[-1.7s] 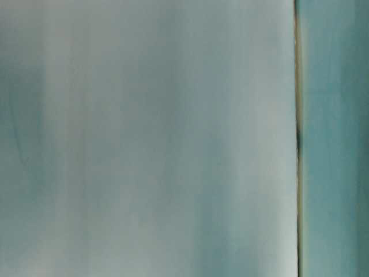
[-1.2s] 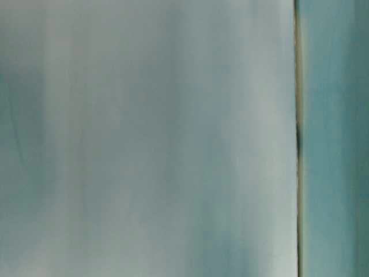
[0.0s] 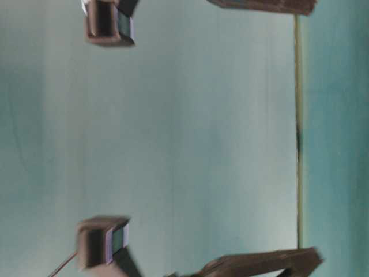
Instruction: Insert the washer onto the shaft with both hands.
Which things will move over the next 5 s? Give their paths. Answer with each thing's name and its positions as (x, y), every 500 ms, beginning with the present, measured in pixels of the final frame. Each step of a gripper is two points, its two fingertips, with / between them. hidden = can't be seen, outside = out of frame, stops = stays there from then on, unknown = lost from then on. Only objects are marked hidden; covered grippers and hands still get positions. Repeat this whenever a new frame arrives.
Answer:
left gripper: (329, 276)/(318, 253) (344, 267)/(329, 246) (360, 257)/(340, 240) (368, 256)/(356, 239) (368, 263)/(368, 242) stops
right gripper: (326, 0)/(313, 7) (342, 3)/(328, 14) (359, 7)/(343, 22) (368, 6)/(359, 24) (368, 2)/(368, 21) stops

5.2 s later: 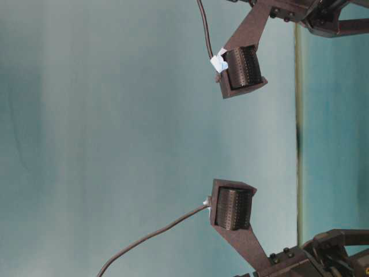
metal ring washer: hidden hidden hidden hidden hidden hidden (368, 208) (334, 190) (294, 168) (295, 136) (303, 118)
threaded steel shaft: hidden hidden hidden hidden hidden hidden hidden hidden (347, 33) (362, 44) (366, 50)
left gripper: (368, 258)/(368, 242) (368, 255)/(368, 242) (368, 250)/(368, 242) (368, 249)/(368, 242) (368, 240)/(368, 233) (368, 229)/(368, 222) (368, 217)/(368, 210) (337, 193)/(334, 189) (297, 166)/(292, 166) (299, 134)/(293, 135) (307, 114)/(301, 117)
right gripper: (368, 2)/(368, 18) (368, 6)/(368, 17) (368, 9)/(368, 16) (368, 9)/(368, 16) (368, 14)/(368, 20) (368, 19)/(368, 26) (368, 25)/(368, 31) (367, 19)/(364, 25) (364, 10)/(358, 15) (368, 15)/(366, 18) (368, 21)/(368, 24)

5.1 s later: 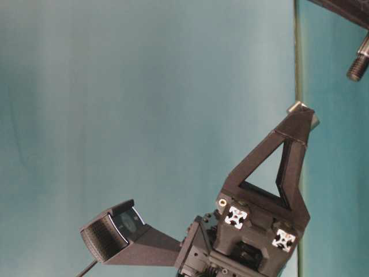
metal ring washer: (303, 115) (312, 111) (314, 109) (317, 108) (322, 100) (327, 93) (334, 94) (342, 88) (350, 87) (352, 82) (354, 77)
threaded steel shaft: (366, 51) (354, 67) (346, 72) (341, 76) (341, 75) (342, 74) (346, 74) (352, 72) (354, 74) (349, 78) (346, 81)
left gripper: (308, 111)/(302, 114) (317, 105)/(311, 109) (319, 103)/(313, 108) (322, 101)/(317, 107) (327, 93)/(321, 99) (333, 87)/(326, 93) (340, 86)/(333, 93) (348, 80)/(341, 87) (356, 79)/(348, 86) (358, 73)/(350, 81) (360, 68)/(351, 76)
right gripper: (368, 22)/(368, 25) (368, 39)/(364, 43) (366, 50)/(356, 51) (362, 59)/(350, 58) (362, 59)/(351, 57) (364, 59)/(352, 57) (367, 59)/(355, 57) (368, 59)/(359, 57) (368, 58)/(361, 57) (368, 60)/(356, 59) (367, 62)/(353, 60)

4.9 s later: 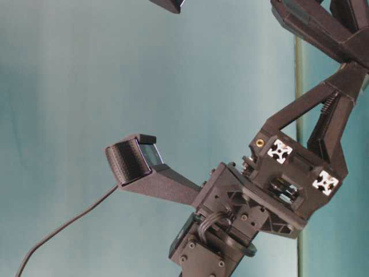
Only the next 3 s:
left gripper: (359, 68)/(352, 77) (362, 67)/(347, 75) (326, 135)/(303, 137) (298, 199)/(280, 188) (298, 204)/(279, 192) stops

